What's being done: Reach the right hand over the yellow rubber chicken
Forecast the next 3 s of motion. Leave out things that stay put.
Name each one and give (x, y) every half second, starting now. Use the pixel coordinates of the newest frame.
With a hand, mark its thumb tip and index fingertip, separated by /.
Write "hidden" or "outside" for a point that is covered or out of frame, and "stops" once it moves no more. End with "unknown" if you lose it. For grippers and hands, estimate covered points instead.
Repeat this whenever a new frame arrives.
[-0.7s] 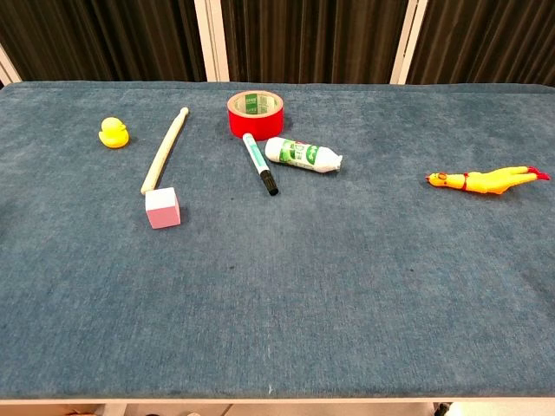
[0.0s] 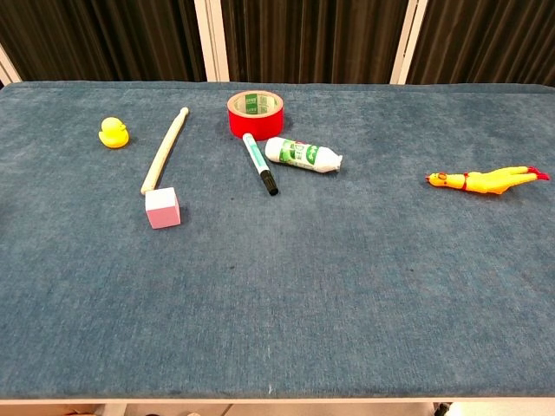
yellow rubber chicken: (488, 180) (488, 180) (488, 180) (488, 180) (488, 178) (487, 145) (494, 55)
black robot hand: outside outside (553, 169)/(544, 128) (513, 194)/(493, 154) (491, 191)/(479, 165) (486, 150)/(484, 138) (496, 63)/(494, 45)

